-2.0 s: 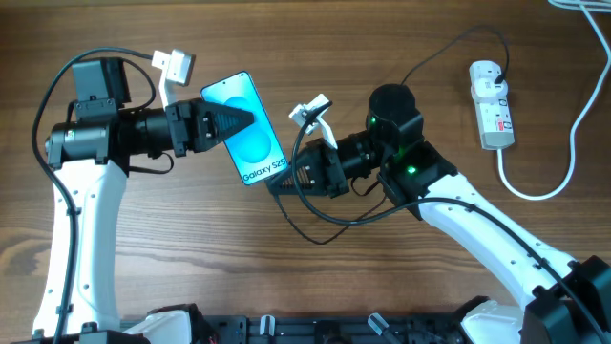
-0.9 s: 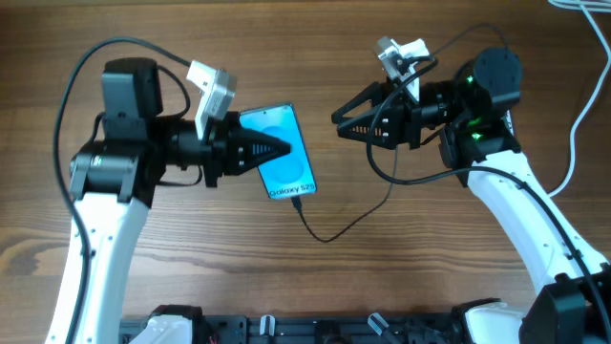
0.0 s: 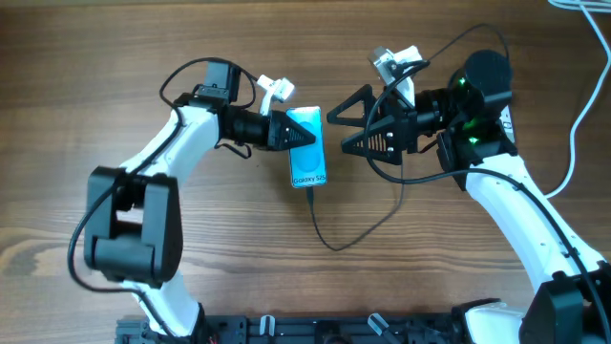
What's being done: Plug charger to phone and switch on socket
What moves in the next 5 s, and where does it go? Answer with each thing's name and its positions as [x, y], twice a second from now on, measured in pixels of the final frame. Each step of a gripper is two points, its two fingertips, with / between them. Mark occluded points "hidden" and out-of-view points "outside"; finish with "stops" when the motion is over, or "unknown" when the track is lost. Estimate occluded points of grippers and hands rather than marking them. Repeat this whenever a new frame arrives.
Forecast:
blue-screen Galaxy phone: [306, 146] [309, 160] [318, 165] [335, 164] [342, 163] stops
black charging cable: [402, 149] [409, 151] [415, 153] [423, 153] stops
robot's left gripper: [313, 140]/[313, 140] [315, 153]/[316, 153] [313, 161]/[321, 156] [318, 160]/[334, 153] [222, 172]/[255, 163] [157, 247]/[211, 238] [153, 266]/[209, 254] stops
robot's right gripper: [343, 146]/[329, 118] [343, 146]/[329, 118] [343, 146]/[329, 118] [343, 146]/[329, 118] [343, 146]/[329, 118] [339, 157]/[366, 159] [414, 165]/[415, 165] [504, 103]/[504, 103] [509, 98]/[509, 98] [500, 102]/[500, 103] [502, 100]/[502, 101]

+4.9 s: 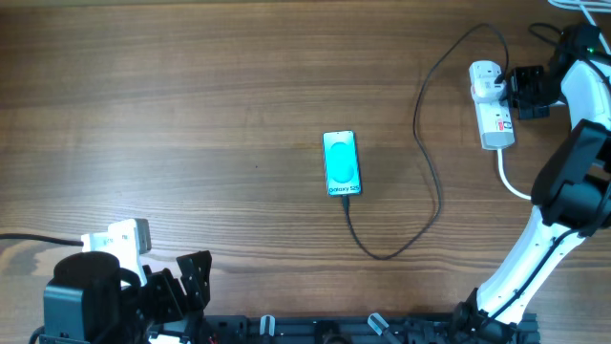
robot's right gripper: [502, 101]/[502, 101] [499, 104]/[499, 104] [518, 91]/[518, 91] [499, 102]/[499, 103] [509, 93]/[509, 94] [528, 105]/[528, 105] [501, 102]/[501, 102] [502, 102]/[502, 102] [592, 58]/[592, 58] [524, 157]/[533, 161] [468, 264]/[536, 248]

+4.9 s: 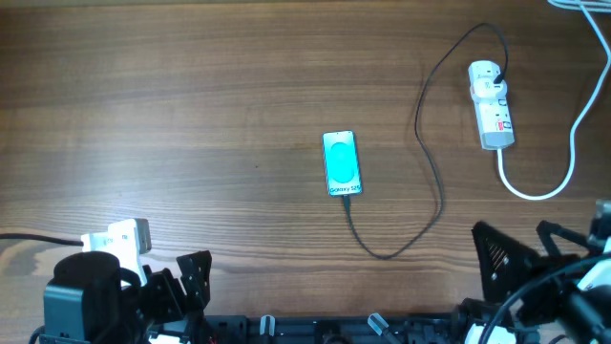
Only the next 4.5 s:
robot's left gripper: [153, 266]/[209, 255] [153, 266]/[209, 255] [153, 266]/[209, 255] [153, 266]/[209, 255] [154, 266]/[209, 255] [149, 203]/[200, 195] [175, 182]/[223, 183] [164, 183]/[213, 181] stops
robot's right gripper: [478, 224]/[540, 223] outside [417, 236]/[472, 195] [414, 187]/[461, 171] [421, 183]/[469, 172] stops

